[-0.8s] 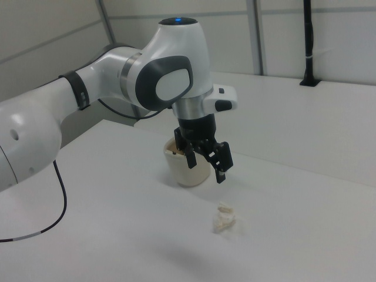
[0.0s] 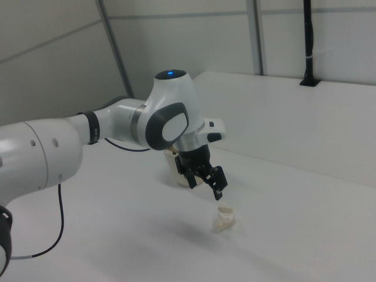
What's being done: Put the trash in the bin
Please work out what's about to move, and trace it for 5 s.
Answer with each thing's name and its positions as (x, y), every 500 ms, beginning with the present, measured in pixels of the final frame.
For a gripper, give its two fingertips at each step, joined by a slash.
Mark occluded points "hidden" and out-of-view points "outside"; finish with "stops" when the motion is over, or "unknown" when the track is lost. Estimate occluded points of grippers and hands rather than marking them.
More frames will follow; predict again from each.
crumpled white tissue: (224, 218) (224, 218) (224, 218) (223, 213) (220, 191) (217, 168) (204, 155) (189, 145) hidden hidden hidden
gripper: (218, 197)/(195, 187) (224, 210)/(202, 201) (233, 224)/(212, 215) (232, 228)/(216, 222) (227, 223)/(223, 221) (218, 180)/(214, 177) (191, 149)/(188, 146) (184, 152)/(180, 148) (183, 153)/(173, 140) (182, 164)/(168, 151) (188, 175)/(166, 166)

